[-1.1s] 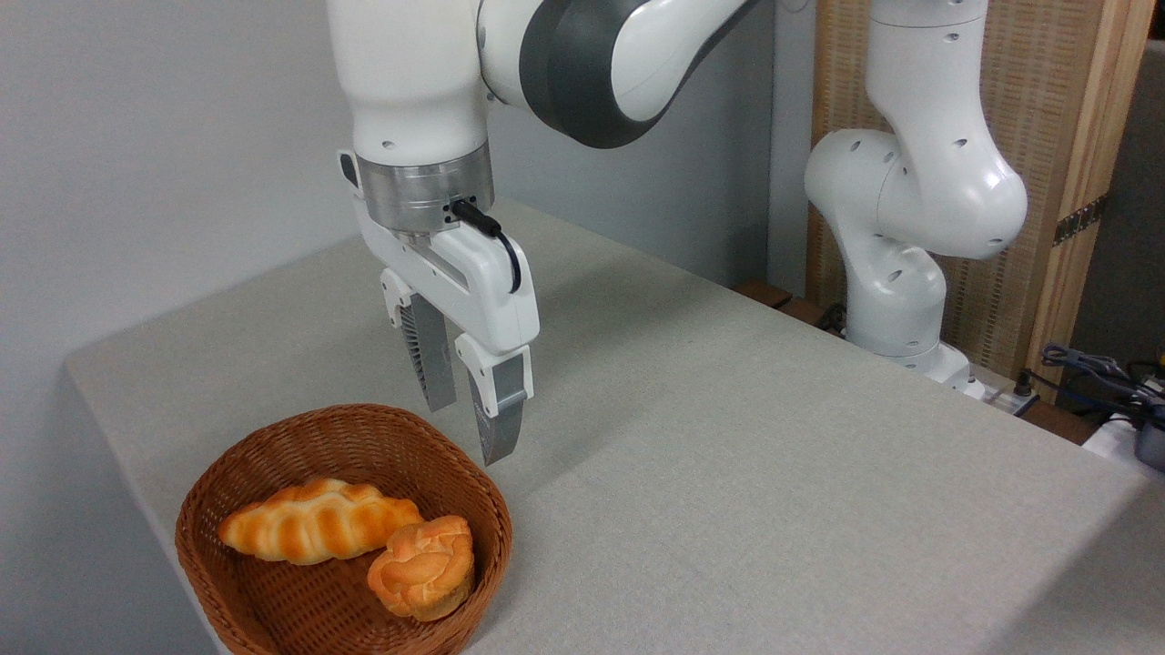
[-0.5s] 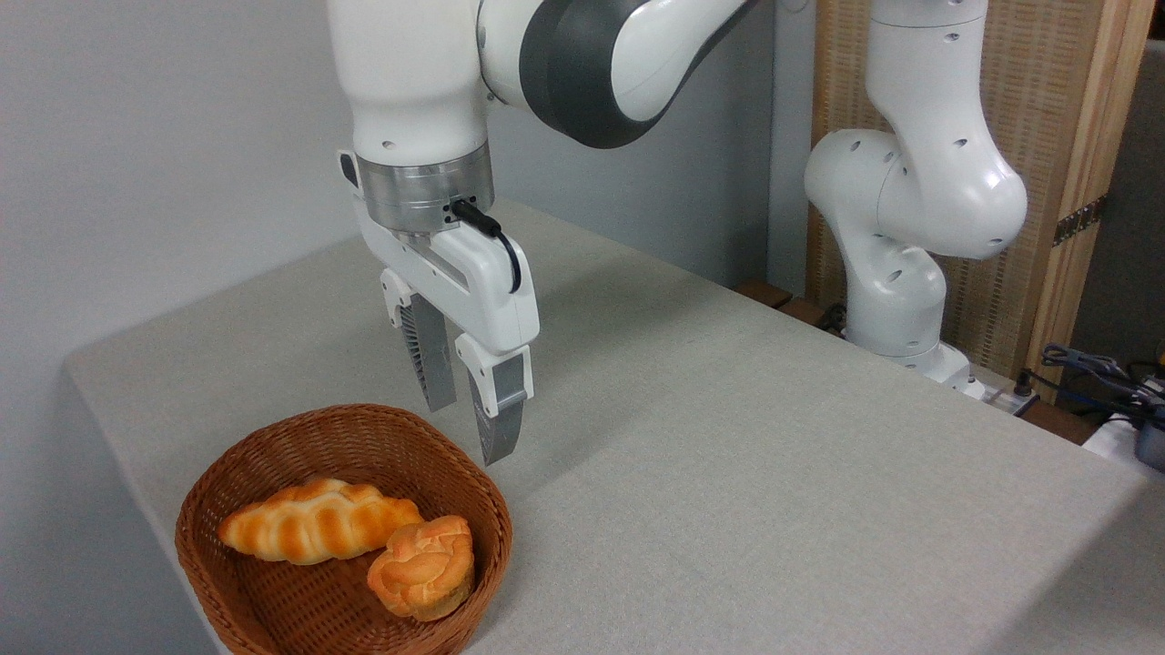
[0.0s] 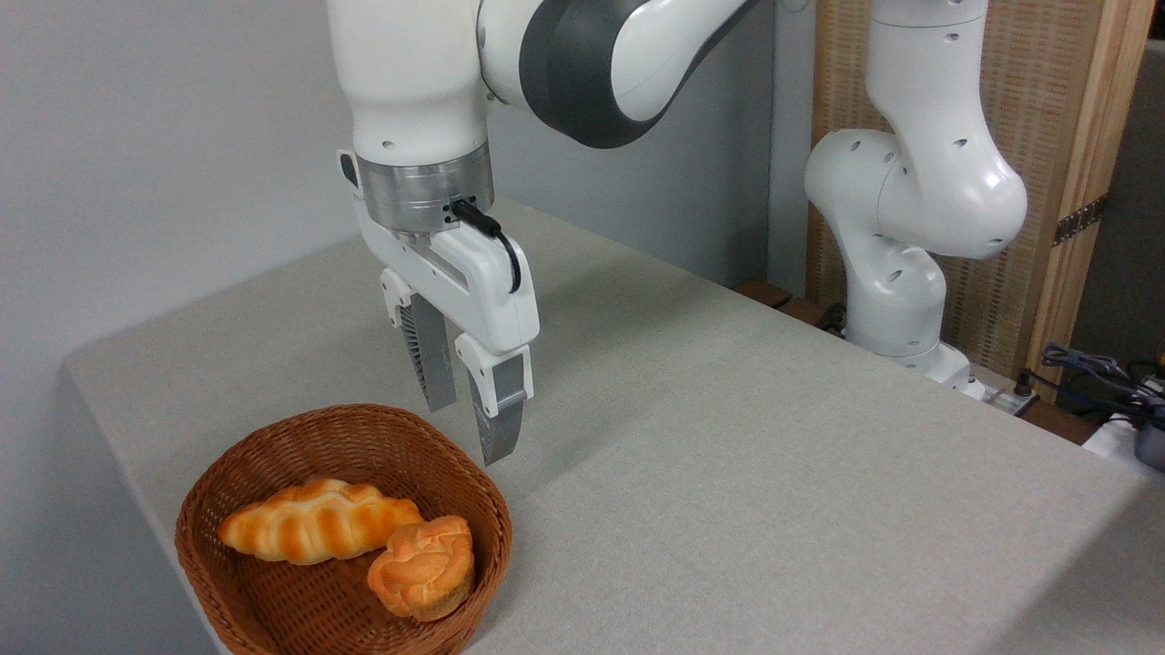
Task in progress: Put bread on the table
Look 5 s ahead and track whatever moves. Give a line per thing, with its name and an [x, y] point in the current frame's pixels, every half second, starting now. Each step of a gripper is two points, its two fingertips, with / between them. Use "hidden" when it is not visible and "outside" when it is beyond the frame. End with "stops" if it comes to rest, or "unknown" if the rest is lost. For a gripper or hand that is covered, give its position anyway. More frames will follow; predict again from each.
robot gripper: [440, 406]/[497, 458] [440, 406]/[497, 458] [440, 406]/[497, 458] [435, 407]/[490, 461] [406, 423]/[454, 481] [385, 472]/[427, 536] [396, 516]/[434, 581] [399, 528]/[437, 594] [403, 541]/[437, 601] [406, 551]/[428, 589] [404, 548]/[425, 587]

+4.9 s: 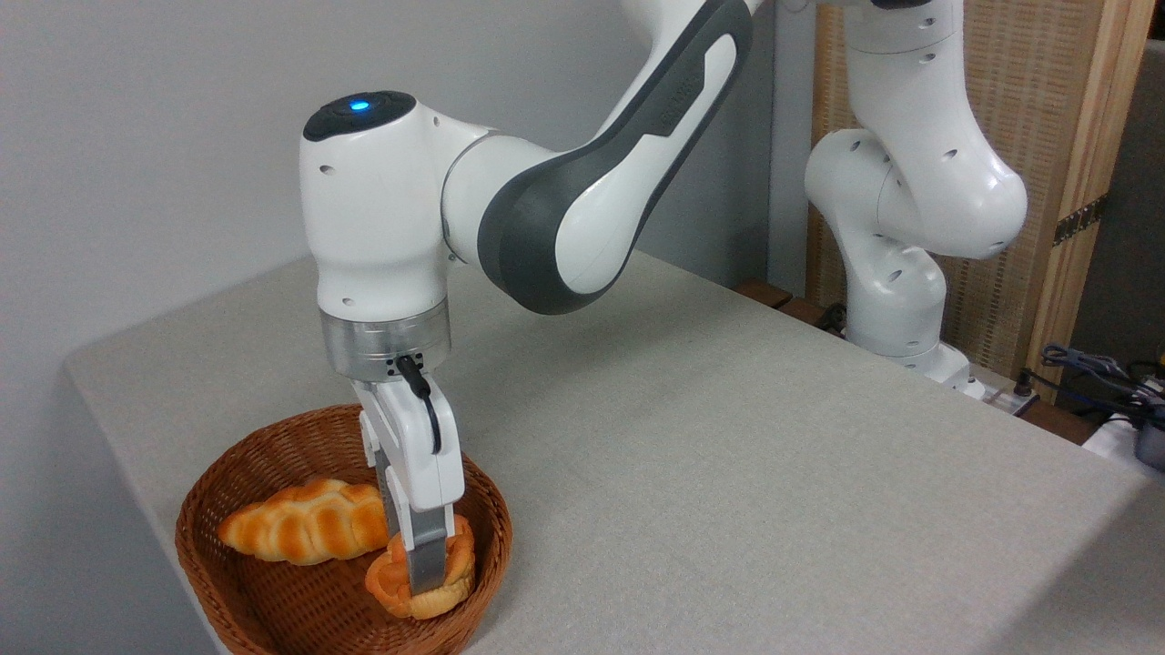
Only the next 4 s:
round orange bread bun: [420, 569] [411, 559] [398, 528] [442, 466] [550, 410] [590, 417] [608, 443] [626, 470] [637, 486]
robot gripper: [406, 551]/[428, 589] [395, 537]/[416, 576] [382, 504]/[402, 543] [422, 442]/[447, 479] [526, 394]/[555, 428] [562, 400]/[593, 434] [561, 408]/[598, 448] [560, 416]/[603, 461] [559, 420]/[606, 469]

